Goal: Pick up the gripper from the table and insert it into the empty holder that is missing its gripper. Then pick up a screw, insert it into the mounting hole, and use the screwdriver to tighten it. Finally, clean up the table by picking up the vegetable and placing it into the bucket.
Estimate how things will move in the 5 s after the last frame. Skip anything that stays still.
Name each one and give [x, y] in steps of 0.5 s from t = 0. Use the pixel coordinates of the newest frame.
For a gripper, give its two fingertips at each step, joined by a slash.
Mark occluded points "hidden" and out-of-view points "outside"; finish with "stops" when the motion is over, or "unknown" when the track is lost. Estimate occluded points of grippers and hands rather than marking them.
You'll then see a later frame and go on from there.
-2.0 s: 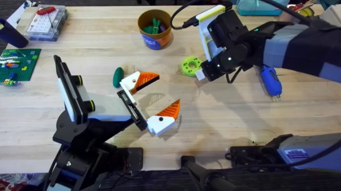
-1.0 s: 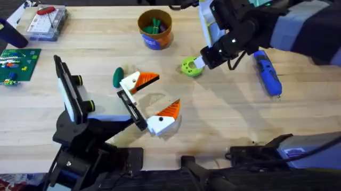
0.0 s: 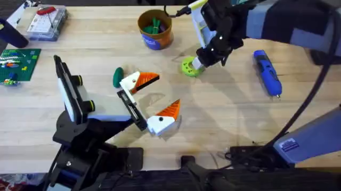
small black screw: hidden hidden hidden hidden [197, 46] [184, 44] hidden hidden hidden hidden hidden
robot's right gripper: [201, 66]/[208, 62] [204, 65]/[205, 64] [205, 65]/[205, 65] [208, 52]/[208, 52] [203, 44]/[203, 44] [172, 41]/[172, 41] [143, 62]/[143, 62] [136, 69]/[136, 69] [134, 72]/[134, 72] stops

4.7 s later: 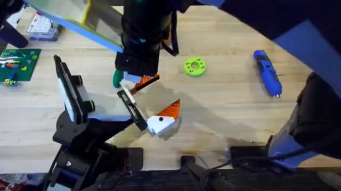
robot's right gripper: [136, 74]/[136, 74] [135, 75]/[135, 75] [136, 76]/[136, 76] [136, 76]/[136, 76] [135, 79]/[135, 79] [136, 81]/[136, 81] [136, 81]/[136, 81] [135, 90]/[139, 71] [136, 92]/[142, 61] [137, 91]/[143, 60] [146, 82]/[154, 48]

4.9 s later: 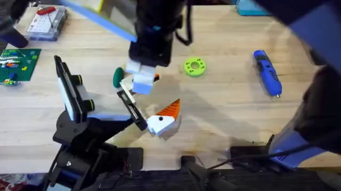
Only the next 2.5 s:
robot's right gripper: [144, 84]/[151, 50] [160, 79]/[167, 42] [180, 95]/[190, 62] [190, 83]/[203, 55] [190, 88]/[203, 60] [187, 95]/[196, 67]

